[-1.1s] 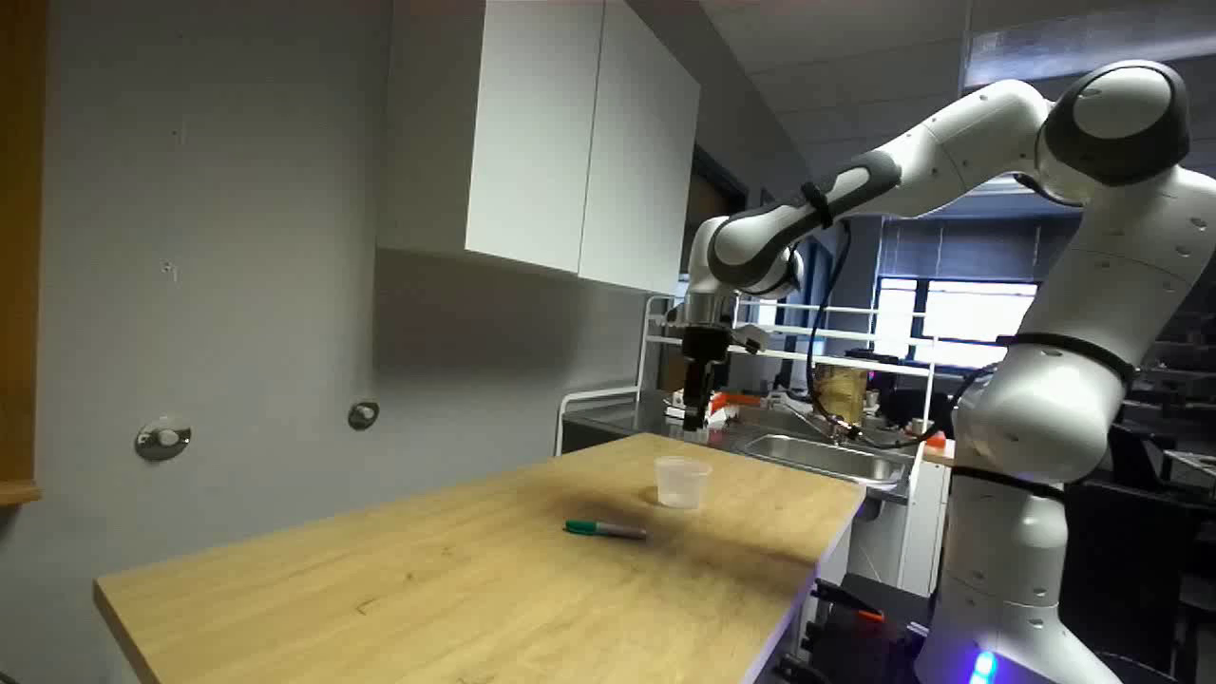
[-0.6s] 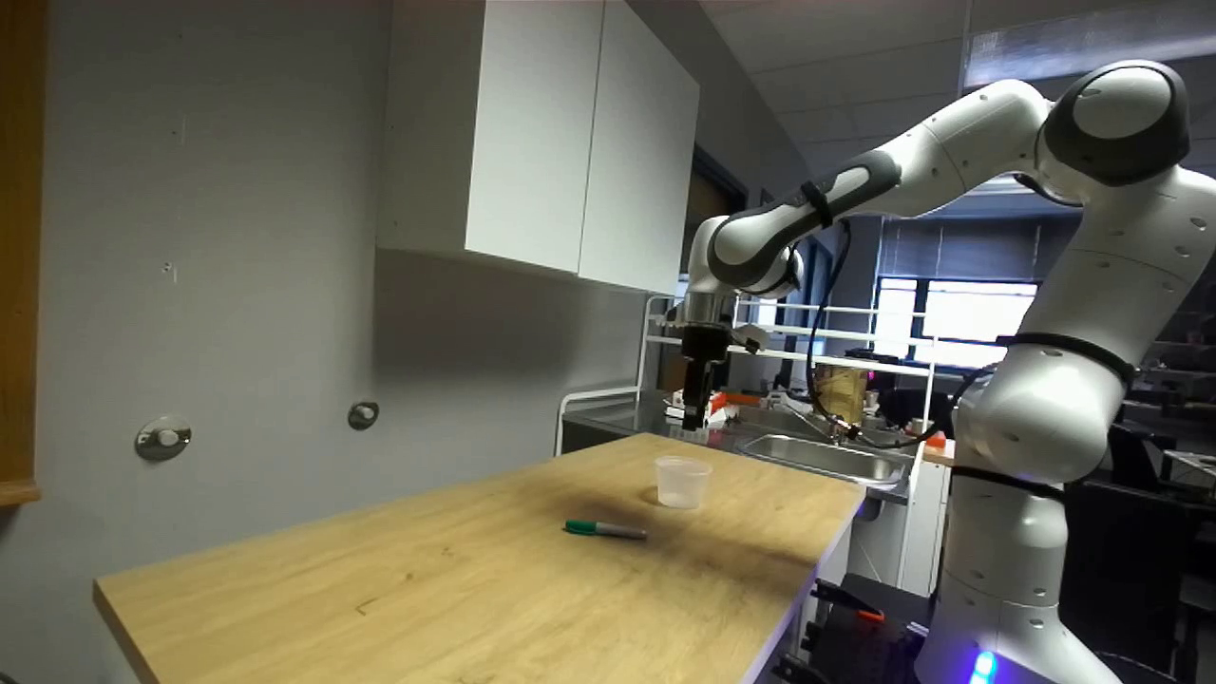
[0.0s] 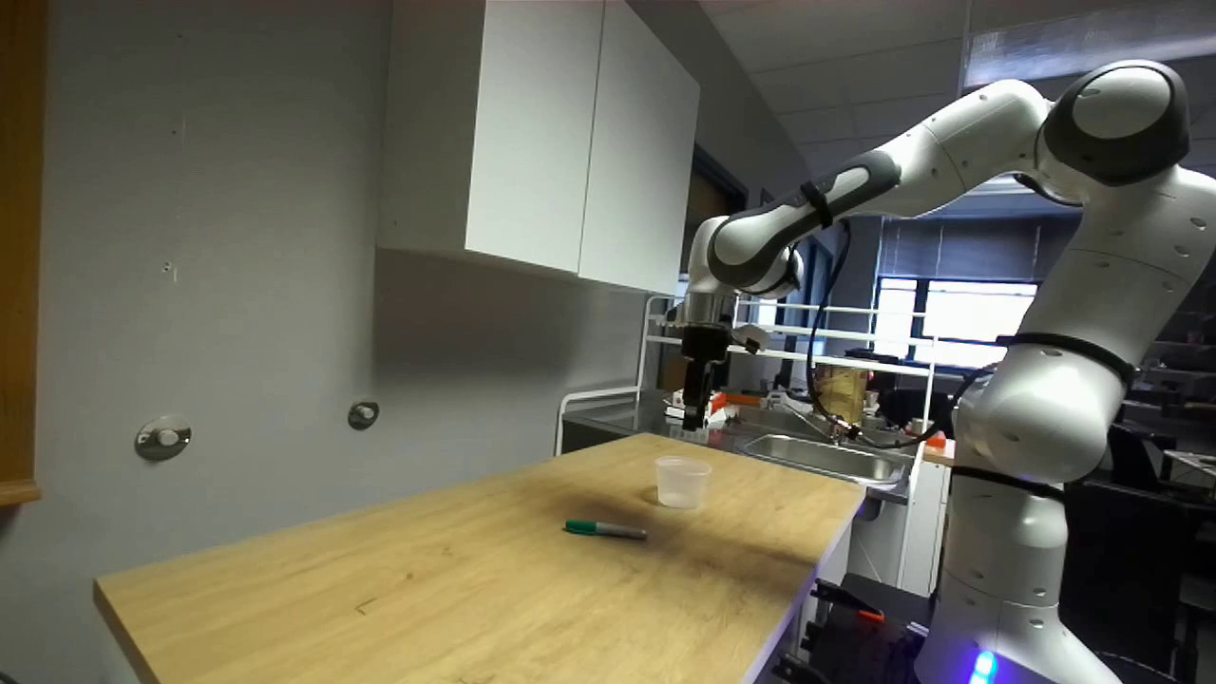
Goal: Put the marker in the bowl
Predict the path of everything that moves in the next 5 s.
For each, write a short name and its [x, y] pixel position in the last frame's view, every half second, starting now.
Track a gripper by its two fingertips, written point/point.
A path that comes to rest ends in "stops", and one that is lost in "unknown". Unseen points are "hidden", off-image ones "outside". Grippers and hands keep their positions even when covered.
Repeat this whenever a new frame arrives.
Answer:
green-capped marker: [606, 530] [606, 530] [606, 530] [606, 530] [606, 530] [606, 530] [606, 529] [605, 514] [604, 471] [621, 425] [654, 409]
gripper: [695, 427]/[686, 430] [674, 428]/[665, 434] [629, 439]/[622, 452] [604, 468]/[597, 482] [602, 498]/[595, 512] [604, 519]/[598, 531] [601, 522]/[599, 525] [602, 516]/[600, 519] [599, 466]/[595, 469] [618, 418]/[612, 420] [661, 404]/[654, 405]

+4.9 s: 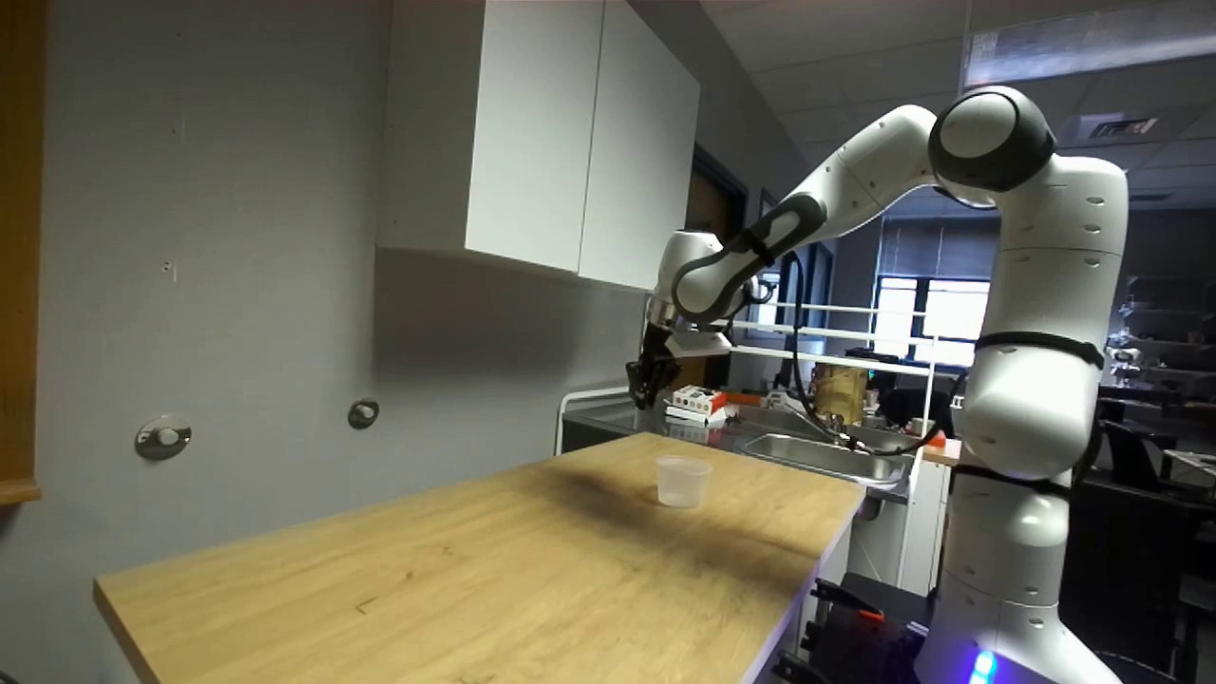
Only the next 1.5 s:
green-capped marker: [646, 408] [673, 412] [675, 433] [667, 450]
gripper: [650, 406]/[643, 407] [680, 409]/[672, 409] [681, 431]/[673, 432] [686, 441]/[668, 443]

